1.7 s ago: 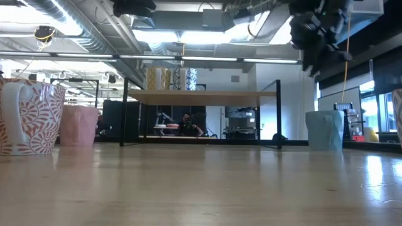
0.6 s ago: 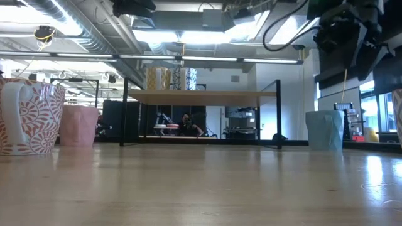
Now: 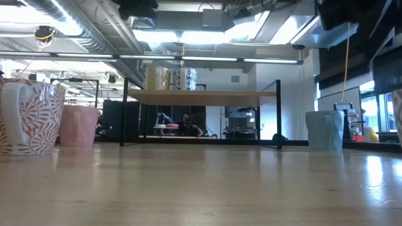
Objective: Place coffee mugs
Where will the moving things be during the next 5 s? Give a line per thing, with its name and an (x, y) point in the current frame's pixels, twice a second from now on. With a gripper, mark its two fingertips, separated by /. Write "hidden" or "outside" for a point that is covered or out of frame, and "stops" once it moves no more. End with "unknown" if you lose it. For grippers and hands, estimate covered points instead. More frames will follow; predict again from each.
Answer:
grey diamond-patterned mug: (398, 116) (398, 116) (398, 116) (398, 116) (398, 116) (397, 117) (376, 100) (313, 88) (288, 106) (291, 119) (296, 123)
robot's left gripper: (157, 15)/(158, 6) (175, 11)/outside (179, 11)/outside (179, 13)/outside (179, 14)/outside (179, 15)/(182, 2) (179, 15)/(182, 2) (179, 15)/(183, 1) (178, 10)/outside stops
robot's right gripper: (366, 37)/(371, 56) (352, 18)/(352, 38) (392, 13)/(377, 37) outside outside outside outside (333, 80)/(332, 80) (306, 104)/(305, 104) (319, 114)/(316, 114) (321, 110)/(306, 110)

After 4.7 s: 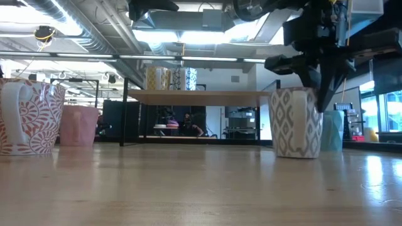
grey diamond-patterned mug: (296, 122) (296, 123) (295, 123) (295, 123) (295, 123) (295, 123) (295, 123) (295, 123) (294, 123) (291, 123) (286, 123)
robot's left gripper: (178, 8)/outside (178, 8)/outside (177, 9)/outside (176, 5)/outside outside outside outside outside outside stops
robot's right gripper: (319, 113)/(314, 113) (321, 90)/(304, 91) (348, 32)/(338, 39) (359, 12)/(363, 24) (337, 32)/(356, 45) (311, 44)/(328, 59) (327, 57)/(341, 82) (321, 91)/(324, 101) (303, 114)/(306, 116) (275, 124)/(281, 124) (261, 120)/(265, 121)

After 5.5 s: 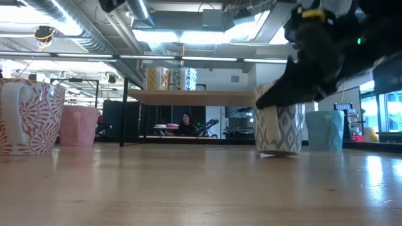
grey diamond-patterned mug: (280, 119) (251, 41) (229, 40) (217, 49) (213, 65) (209, 79) stops
robot's right gripper: (257, 105)/(257, 106) (234, 2)/(234, 3) (212, 5)/(212, 5) (204, 40)/(204, 40) (204, 66)/(204, 66) (204, 77)/(204, 77) (204, 77)/(204, 77) (205, 79)/(205, 79) (205, 80)/(205, 80) (205, 80)/(205, 81) (206, 82)/(206, 83)

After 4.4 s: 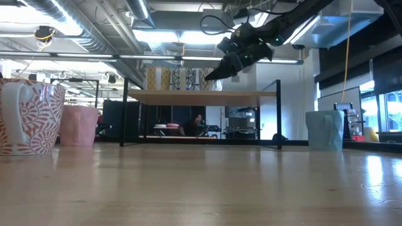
robot's left gripper: outside outside outside outside outside (106, 11)/outside (77, 40)/(77, 30) (51, 65)/(50, 57) (37, 96)/(35, 91) (34, 111)/(29, 108) (44, 107)/(42, 106)
robot's right gripper: (205, 80)/(204, 80) (205, 81)/(205, 82) (210, 85)/(211, 86) (216, 80)/(217, 82) (234, 39)/(235, 44) (224, 5)/(225, 15) (204, 19)/(206, 32) (189, 33)/(192, 46) (188, 34)/(192, 47) (189, 38)/(193, 50) (188, 38)/(193, 50)

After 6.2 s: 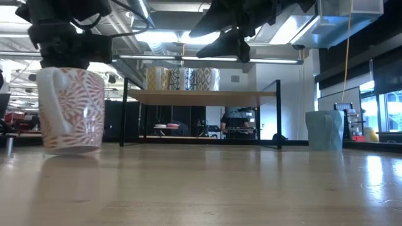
red floral-patterned mug: (71, 110) (98, 106) (119, 99) (131, 90) (137, 87) (139, 87) (140, 87) (140, 84) (155, 67) (184, 39) (220, 16)
robot's left gripper: (83, 110)/(83, 109) (101, 108)/(101, 107) (126, 95)/(126, 94) (132, 90)/(133, 89) (135, 89)/(135, 88) (136, 90)/(136, 89) (136, 90)/(137, 89) (139, 87)/(139, 86) (139, 84)/(141, 78) (131, 41)/(131, 30) (134, 38)/(134, 28)
robot's right gripper: (189, 39)/(197, 57) (168, 50)/(175, 70) (160, 51)/(165, 69) (158, 50)/(165, 67) (154, 65)/(161, 81) (150, 60)/(158, 76) (128, 51)/(138, 68) (122, 57)/(127, 66) (127, 65)/(127, 65) outside outside

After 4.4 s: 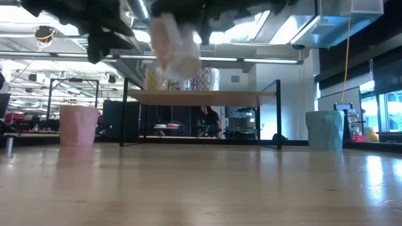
red floral-patterned mug: (175, 46) (217, 11) (230, 34) (240, 55) (240, 66) (239, 78) (239, 79) (238, 80) (236, 80) stops
robot's left gripper: (133, 46)/(133, 36) (133, 37)/(134, 27) (136, 44)/(139, 36) stops
robot's right gripper: (153, 10)/(153, 10) outside (224, 14)/(224, 14) (237, 35)/(237, 35) (235, 57)/(235, 57) (233, 69)/(232, 70) (232, 72)/(232, 72) (232, 76)/(232, 77) (230, 76)/(230, 79) (235, 78)/(236, 81) (237, 75)/(238, 78)

